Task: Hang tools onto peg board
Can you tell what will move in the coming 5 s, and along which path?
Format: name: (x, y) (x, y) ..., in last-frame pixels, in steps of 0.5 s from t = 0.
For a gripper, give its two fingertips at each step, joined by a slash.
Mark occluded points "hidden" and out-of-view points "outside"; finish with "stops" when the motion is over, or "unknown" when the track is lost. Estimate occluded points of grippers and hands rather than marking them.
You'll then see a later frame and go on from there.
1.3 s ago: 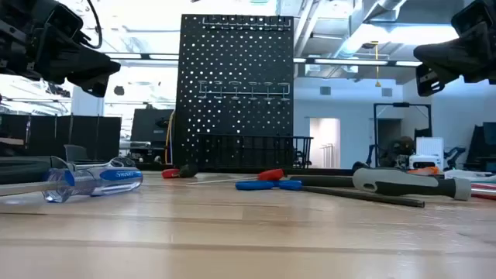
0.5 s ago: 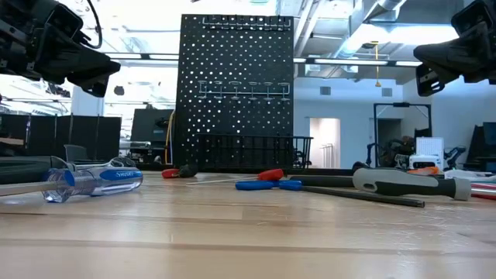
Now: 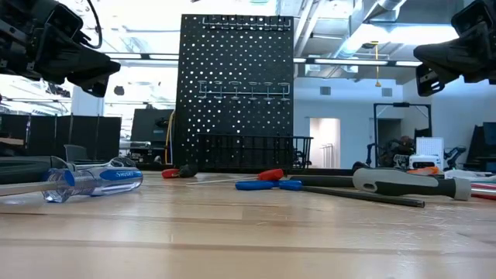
black-handled ratchet wrench: (363, 181) (363, 181) (363, 181) (363, 181) (363, 181) (363, 181) (361, 181) (353, 181) (335, 177) (289, 144) (258, 113)
red T-handle hex key: (246, 177) (246, 177) (246, 177) (246, 177) (246, 177) (246, 177) (245, 178) (238, 179) (226, 179) (219, 179) (219, 179)
blue T-handle hex key: (319, 191) (319, 191) (319, 191) (319, 191) (319, 191) (319, 191) (320, 192) (326, 196) stops
robot's left gripper: (114, 76)/(106, 72) (116, 73)/(107, 77) (118, 57)/(110, 57) (115, 75)/(107, 69) stops
robot's right gripper: (418, 53)/(417, 54) outside outside (313, 56)/(305, 75) (372, 163)/(370, 161) (385, 162)/(384, 161) (410, 200)/(404, 194) (398, 206)/(393, 199) (379, 197)/(377, 193) (313, 162)/(316, 159) (268, 109)/(272, 108)

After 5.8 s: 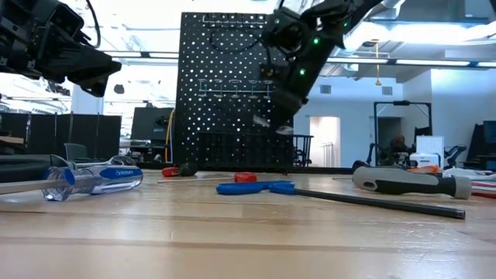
black-handled ratchet wrench: (253, 119) (245, 159) stops
chrome ratchet wrench with dark grip: (66, 167) (66, 167) (66, 167) (66, 167) (66, 167) (71, 167) (100, 168) (116, 169) (125, 168) (169, 151) (236, 95)
robot's left gripper: (116, 78)/(108, 73) (116, 78)/(108, 73) (117, 79)/(110, 74) (114, 97)/(112, 94) (111, 121)/(111, 121) (73, 160)/(74, 161) (122, 160)/(120, 160) (134, 141)/(133, 145) (138, 130)/(140, 136) (121, 123)/(125, 131) (121, 121)/(125, 129)
robot's right gripper: (272, 131)/(275, 128) (267, 130)/(272, 124) (241, 98)/(245, 93) (162, 112)/(171, 108) (167, 143)/(174, 133) (169, 148)/(174, 137) (174, 153)/(179, 142) (152, 127)/(157, 125) (156, 181)/(159, 179) (211, 149)/(212, 147) (262, 107)/(263, 104)

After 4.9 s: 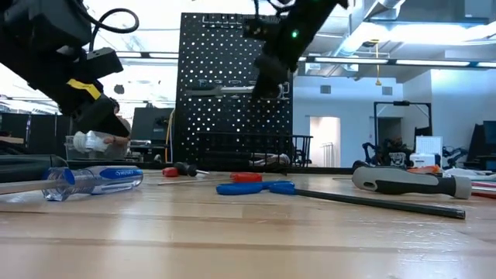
chrome ratchet wrench with dark grip: (234, 91) (245, 114) (248, 133) (246, 149) (245, 161) stops
red T-handle hex key: (222, 179) (222, 179) (222, 179) (222, 179) (222, 179) (222, 179) (221, 179) (219, 180) (175, 149) (152, 42) (154, 39)
clear and blue Husky screwdriver: (74, 183) (74, 183) (74, 183) (74, 183) (75, 183) (80, 184) (90, 185) (103, 186) stops
robot's left gripper: (121, 121)/(125, 129) (121, 121)/(125, 129) (121, 121)/(125, 129) (121, 121)/(125, 129) (144, 123)/(143, 128) (180, 156)/(173, 166) (206, 181)/(208, 187) (193, 197)/(193, 198) (168, 145)/(168, 145) (149, 55)/(149, 55) (149, 42)/(149, 42)
robot's right gripper: (257, 100)/(258, 97) (268, 123)/(269, 119) (268, 124)/(271, 117) (256, 100)/(258, 94) (240, 122)/(245, 122) (247, 145)/(258, 146) (249, 142)/(259, 141) (260, 147)/(269, 143) (254, 155)/(259, 153) (205, 72)/(210, 78) (182, 19)/(184, 22)

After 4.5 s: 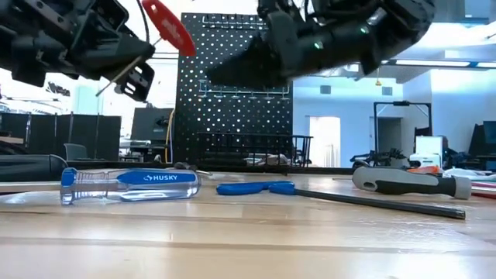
red T-handle hex key: (152, 42) (154, 39) (155, 37) (171, 33) (244, 23) (282, 39) (286, 69) (288, 73) (286, 88) stops
robot's left gripper: (149, 55)/(149, 55) (149, 42)/(149, 42) (153, 43)/(153, 43) (160, 55)/(160, 55) (147, 132)/(145, 131) (145, 137)/(142, 136) (144, 138)/(141, 136) (144, 138)/(141, 136) (144, 138)/(141, 137) (135, 142)/(131, 140) (140, 127)/(136, 125)
robot's right gripper: (205, 72)/(210, 78) (182, 19)/(184, 22) (168, 23)/(171, 24) (182, 39)/(183, 40) (268, 16)/(271, 16) (285, 33)/(287, 33) (287, 61)/(289, 61) (288, 65)/(291, 66) (286, 64)/(291, 66) (325, 50)/(321, 54) (407, 129)/(400, 129)

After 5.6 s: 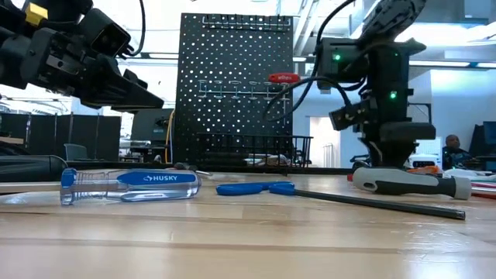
red T-handle hex key: (366, 178) (329, 177) (212, 23) (206, 37) (205, 47) (200, 55) (183, 55) (178, 58) stops
robot's left gripper: (157, 105)/(154, 104) (149, 99)/(145, 101) (155, 58)/(140, 59) (178, 56)/(160, 63) (163, 64)/(161, 64) (166, 72)/(166, 72) (158, 69)/(158, 69) (156, 73)/(156, 73) stops
robot's right gripper: (389, 194)/(381, 188) (339, 181)/(336, 181) (219, 5)/(213, 18) (190, 6)/(185, 21) (190, 9)/(185, 24) (208, 80)/(205, 98) (209, 43)/(219, 43) (202, 49)/(219, 50) (183, 69)/(203, 61) (191, 71)/(200, 65) (185, 76)/(197, 69)

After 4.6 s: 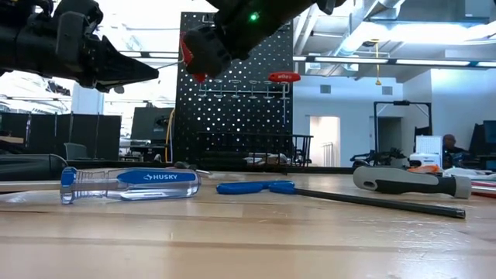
red T-handle hex key: (177, 62) (177, 62) (192, 53) (253, 21) (259, 57) (190, 110) (161, 93) (157, 91) (152, 86) (148, 87) (140, 65)
robot's left gripper: (155, 74)/(155, 74) (155, 73)/(155, 73) (155, 74)/(155, 74) (149, 101)/(147, 101) (147, 96)/(143, 98) (149, 74)/(140, 76) (154, 97)/(148, 98) (142, 72)/(133, 74) (148, 95)/(142, 97) (144, 99)/(144, 99) (134, 82)/(134, 82)
robot's right gripper: (191, 71)/(200, 66) (185, 76)/(198, 69) (192, 77)/(196, 74) (270, 18)/(272, 18) (281, 58)/(282, 59) (217, 119)/(218, 120) (181, 103)/(183, 104) (181, 103)/(183, 104) (174, 98)/(176, 99) (172, 97)/(174, 98) (204, 153)/(205, 153)

